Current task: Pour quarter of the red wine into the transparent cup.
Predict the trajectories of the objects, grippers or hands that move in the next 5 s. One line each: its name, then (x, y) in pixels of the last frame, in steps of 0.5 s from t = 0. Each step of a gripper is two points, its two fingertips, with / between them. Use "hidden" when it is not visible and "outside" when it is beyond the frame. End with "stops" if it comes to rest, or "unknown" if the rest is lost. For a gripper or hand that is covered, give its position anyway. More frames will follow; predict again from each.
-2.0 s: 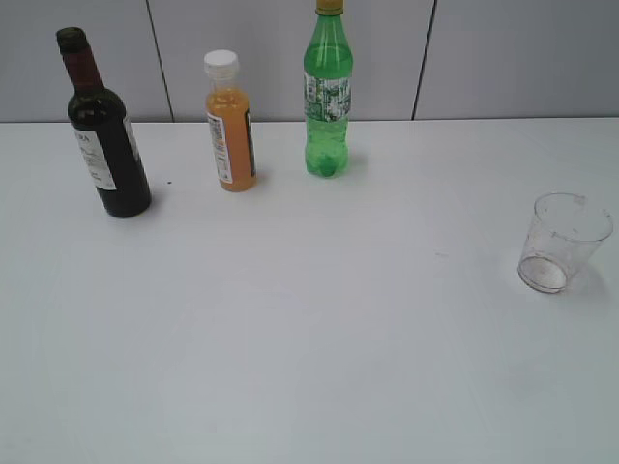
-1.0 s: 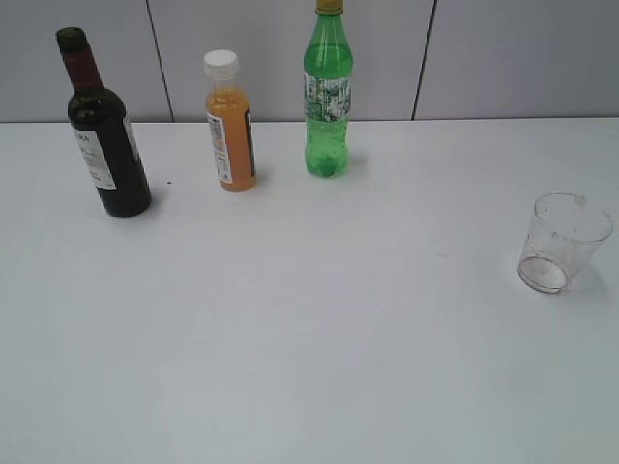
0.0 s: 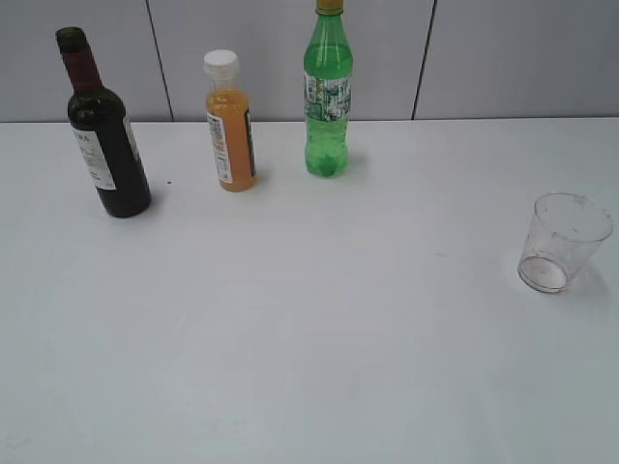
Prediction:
robot's right gripper: outside outside (601, 239)/outside (568, 264)/outside (545, 306)/(611, 302) (536, 312)/(598, 311) (524, 297)/(582, 296) (513, 280)/(569, 278) (505, 269)/(559, 267) (507, 268)/(554, 267) (508, 267)/(554, 265)

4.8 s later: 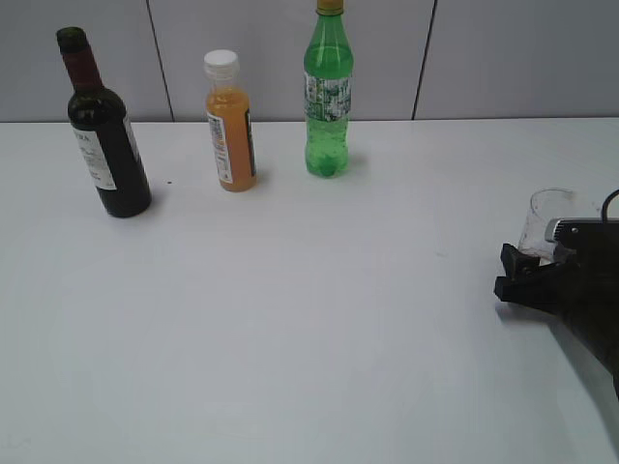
transparent cup: (558, 238) (542, 237) (457, 214) (349, 169) (276, 212) (265, 230) (260, 243) stops
robot's right gripper: (507, 267)/(554, 266) (496, 261)/(541, 256) (416, 259)/(448, 231) (306, 211)/(323, 169) (241, 262)/(252, 222) (239, 285)/(246, 246) (240, 289)/(247, 249) (248, 295)/(257, 249) (312, 291)/(321, 245) (379, 157)/(410, 119) (542, 109)/(598, 98)

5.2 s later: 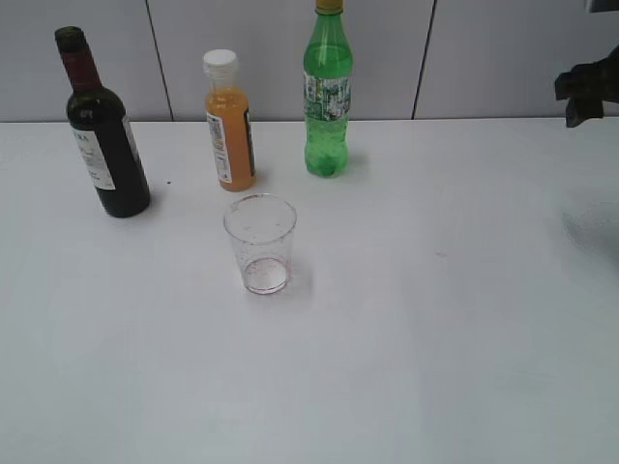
robot's right gripper: (577, 119)/outside (613, 90)/outside outside outside outside outside outside stops

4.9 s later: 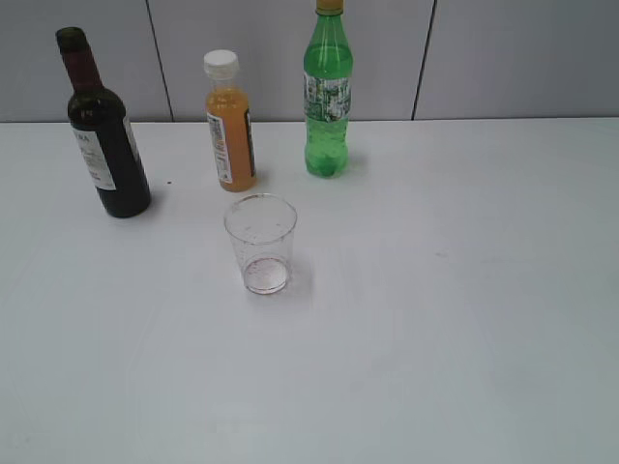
robot's left gripper: outside outside outside outside/(29, 115) (23, 158)/(83, 159) (48, 180)/(104, 182) (68, 160)/(121, 162) (89, 159)/(138, 161) (108, 153)/(155, 153) (104, 152)/(144, 150) (101, 148)/(142, 150)

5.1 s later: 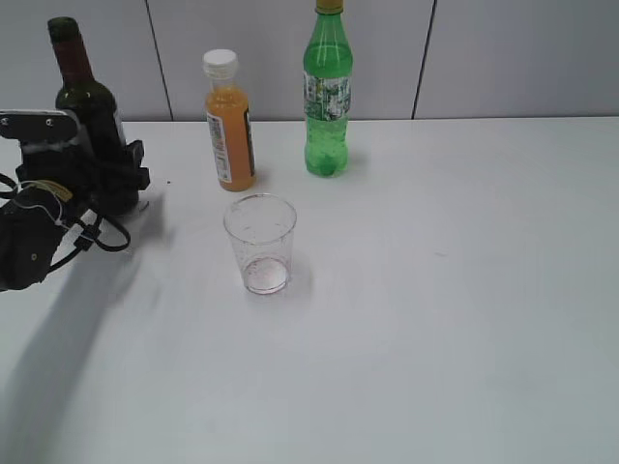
red wine bottle: (95, 129) (95, 138) (95, 147) (98, 156) (108, 166) (113, 176) (113, 183) (113, 188) (115, 192) stops
robot's left gripper: (96, 146)/(138, 148) (82, 145)/(130, 149) (76, 164)/(128, 181) (71, 165)/(123, 187) (80, 160)/(127, 191) (85, 155)/(124, 195) (86, 153)/(116, 198) (87, 159)/(110, 204) (89, 158)/(109, 203) (93, 157)/(107, 203) (98, 157)/(111, 203)

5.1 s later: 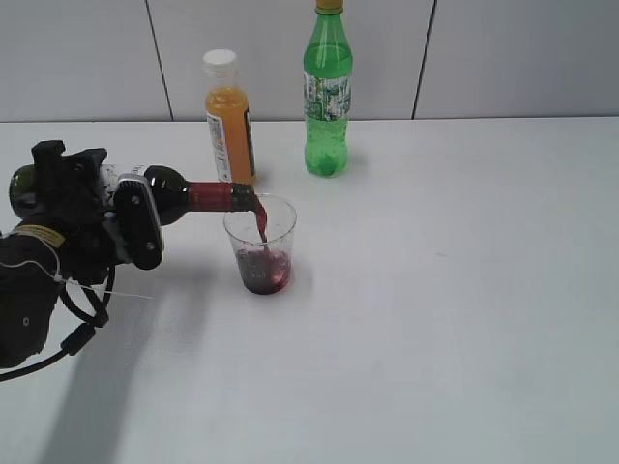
red wine bottle: (120, 193) (129, 192) (133, 167) (102, 124) (88, 104) (98, 119) (108, 134) (113, 147) stops
robot's left gripper: (98, 157)/(113, 203) (106, 156)/(127, 201) (108, 163)/(152, 193) (102, 142)/(153, 150) (85, 111)/(132, 110) (108, 146)/(151, 147) (109, 159)/(151, 161) (113, 164)/(155, 167) (97, 167)/(152, 171) (51, 180)/(113, 186) outside/(68, 176)

